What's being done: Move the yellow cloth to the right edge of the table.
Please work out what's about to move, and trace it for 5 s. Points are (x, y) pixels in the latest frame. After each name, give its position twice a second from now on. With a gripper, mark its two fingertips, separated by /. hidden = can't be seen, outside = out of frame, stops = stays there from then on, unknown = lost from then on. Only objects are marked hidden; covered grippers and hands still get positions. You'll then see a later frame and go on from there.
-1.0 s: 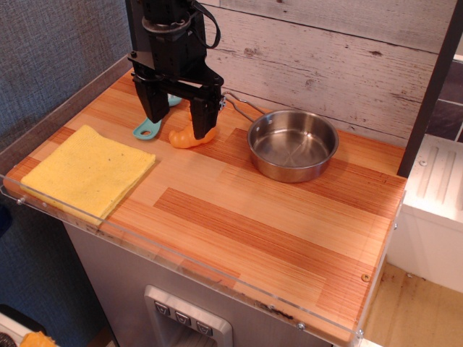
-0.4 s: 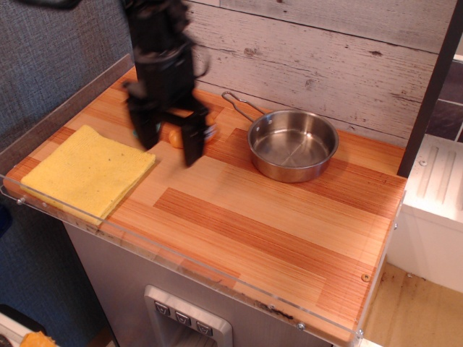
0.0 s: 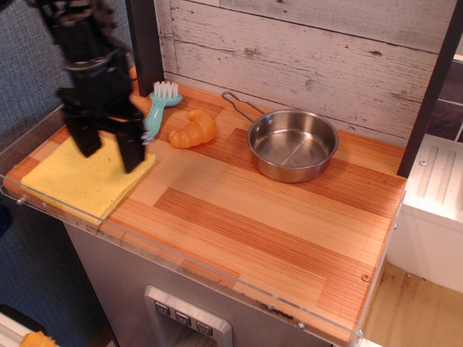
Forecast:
yellow cloth: (89, 173) (89, 173) (89, 173) (89, 173) (90, 174) (141, 184) (231, 213) (278, 243) (292, 262) stops
black robot gripper: (88, 156)/(130, 173) (74, 164)/(108, 184) (70, 167)/(102, 187) (69, 171)/(100, 191) (70, 174)/(102, 194) (120, 182)/(155, 204) (208, 204)/(247, 231) (250, 232)/(298, 260) (259, 254)/(318, 277) (220, 209)/(282, 238) (146, 166)/(199, 190)

